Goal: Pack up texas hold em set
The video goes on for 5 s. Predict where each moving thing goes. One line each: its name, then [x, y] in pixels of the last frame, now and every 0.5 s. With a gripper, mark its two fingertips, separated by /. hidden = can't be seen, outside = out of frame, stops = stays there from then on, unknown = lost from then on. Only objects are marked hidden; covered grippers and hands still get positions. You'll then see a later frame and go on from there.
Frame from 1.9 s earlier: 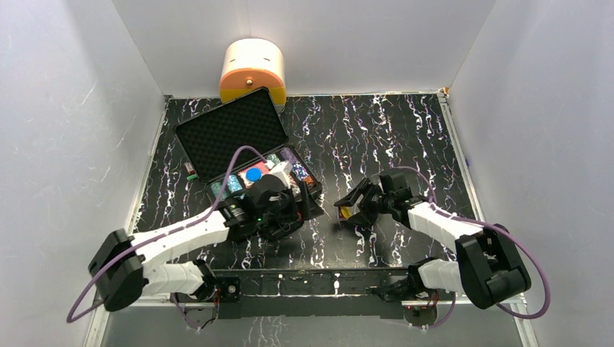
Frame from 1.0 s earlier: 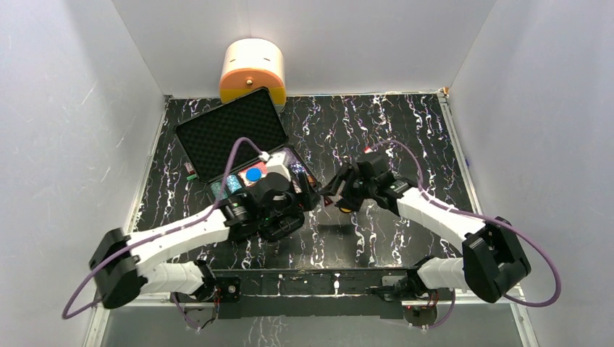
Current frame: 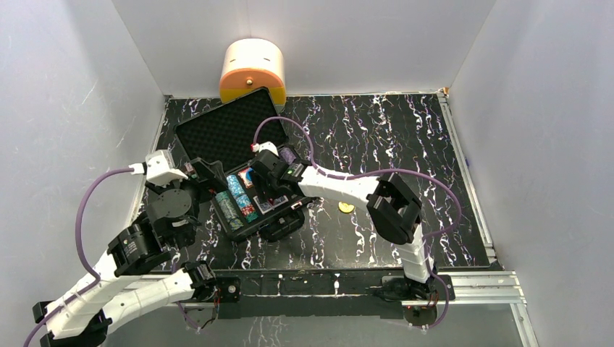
round yellow button: [346, 206] [346, 206] [346, 206] [346, 206] [346, 206] [346, 204] hidden hidden hidden hidden [271, 198]
robot's left gripper: [192, 172]/[219, 162] [189, 174]/[216, 164] [188, 175]/[216, 165] [184, 177]/[214, 167] [181, 177]/[211, 167] [181, 177]/[211, 168] [183, 176]/[214, 167] [184, 176]/[215, 167] [184, 176]/[214, 167] [178, 177]/[211, 167] [207, 165]/[242, 164]
robot's right gripper: [262, 196]/[281, 188] [261, 199]/[281, 188] [275, 182]/[299, 174] [339, 199]/[362, 200] [337, 207]/[357, 207] [339, 202]/[354, 202] [320, 187]/[335, 186] [273, 192]/[287, 187] [264, 199]/[279, 193] [258, 199]/[278, 190] [289, 177]/[311, 174]

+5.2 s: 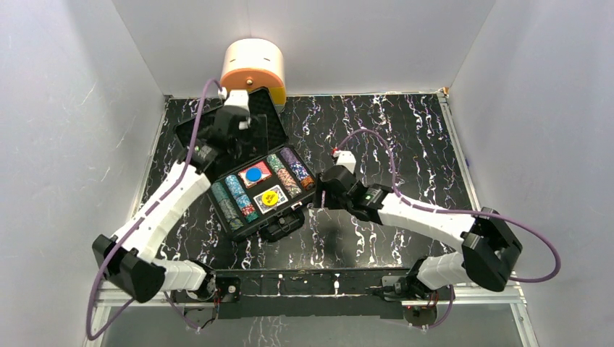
black poker case: [248, 164] [248, 164] [248, 164] [248, 164] [261, 183] [265, 190] stops
robot's left gripper: [232, 140]/[262, 141] [205, 96]/[233, 95] [211, 107]/[233, 105] [217, 107]/[234, 106] [260, 152]/[274, 153] [259, 179]/[270, 181] [250, 195]/[257, 194] stops
robot's right gripper: [315, 197]/[336, 197] [323, 201]/[344, 201] [328, 201]/[348, 202] [339, 191]/[359, 194] [338, 190]/[358, 192] [325, 201]/[339, 201] [291, 224]/[308, 224] [277, 226]/[293, 228] [270, 226]/[284, 227] [267, 220]/[281, 221] [268, 216]/[282, 216]

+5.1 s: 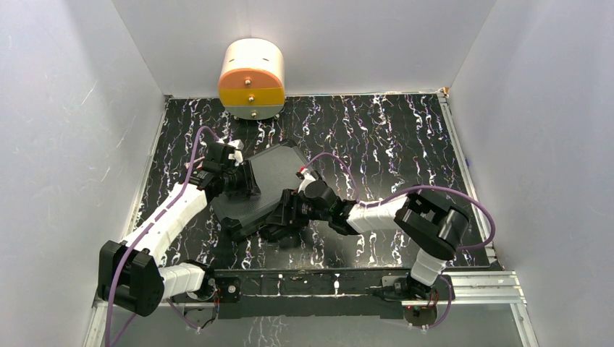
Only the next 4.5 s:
robot's left gripper: [251, 193]/[259, 192] [251, 193]/[259, 191] [243, 190]/[261, 187] [232, 169]/[256, 168] [222, 179]/[243, 176] [224, 181]/[241, 178] [225, 181]/[241, 178] [225, 185]/[243, 181] [190, 167]/[220, 160] [151, 173]/[186, 165]
robot's right gripper: [267, 218]/[282, 219] [271, 214]/[281, 214] [275, 201]/[286, 201] [289, 222]/[295, 221] [283, 219]/[288, 218] [283, 220]/[286, 219] [285, 218]/[285, 218] [291, 216]/[294, 214] [326, 190]/[352, 184] [400, 156]/[434, 159]

